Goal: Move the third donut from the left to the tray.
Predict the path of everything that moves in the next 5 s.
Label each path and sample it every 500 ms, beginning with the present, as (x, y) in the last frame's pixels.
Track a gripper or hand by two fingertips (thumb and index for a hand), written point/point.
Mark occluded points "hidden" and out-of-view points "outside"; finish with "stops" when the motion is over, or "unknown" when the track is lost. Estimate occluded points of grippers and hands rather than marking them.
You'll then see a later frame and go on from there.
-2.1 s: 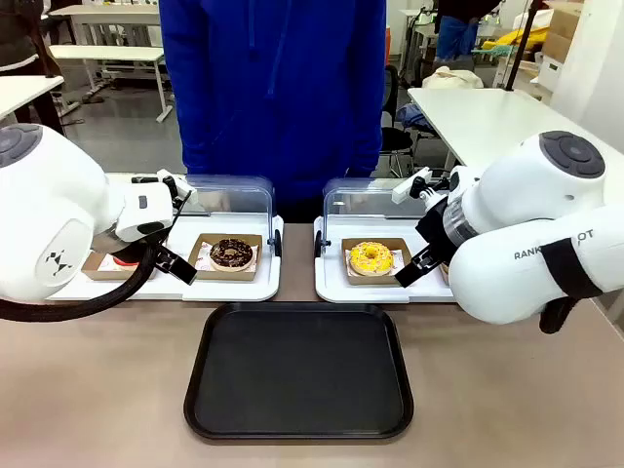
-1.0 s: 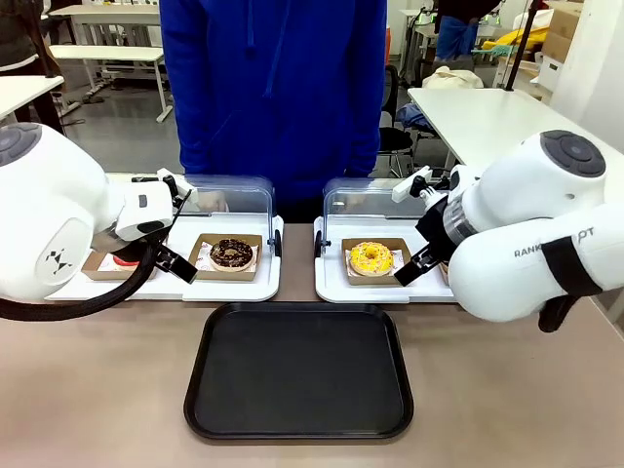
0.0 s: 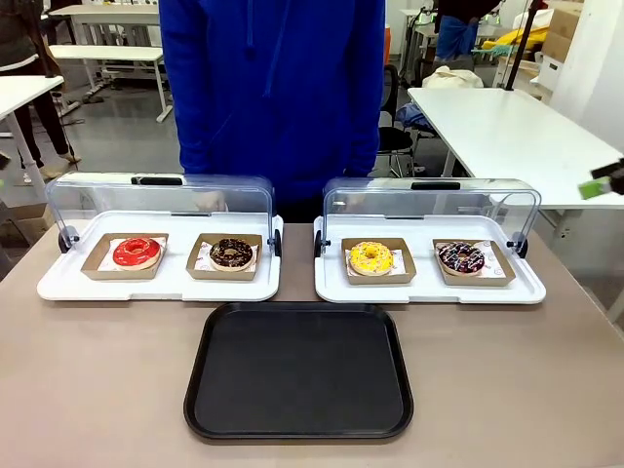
robot's left gripper: (0, 195)/(9, 169) outside outside outside outside/(6, 172) stops
robot's right gripper: (598, 179)/(587, 192) outside outside outside stops

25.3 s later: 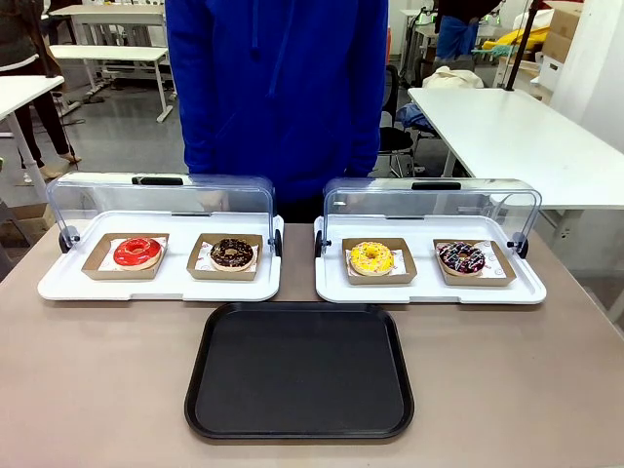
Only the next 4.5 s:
hand on the left: (227, 211)/(217, 220) (227, 211)/(217, 220) (225, 211)/(215, 220) (208, 213)/(199, 223) (187, 217)/(179, 227) (208, 217)/(199, 228) (232, 214)/(223, 224) (232, 211)/(223, 222) stops
hand on the right: (339, 210)/(346, 219) (374, 159)/(377, 178) (371, 156)/(372, 179) (369, 160)/(371, 184) stops
robot's right gripper: outside outside outside outside outside outside outside (570, 166)/(573, 191) (493, 209)/(494, 248) (444, 231)/(443, 271)

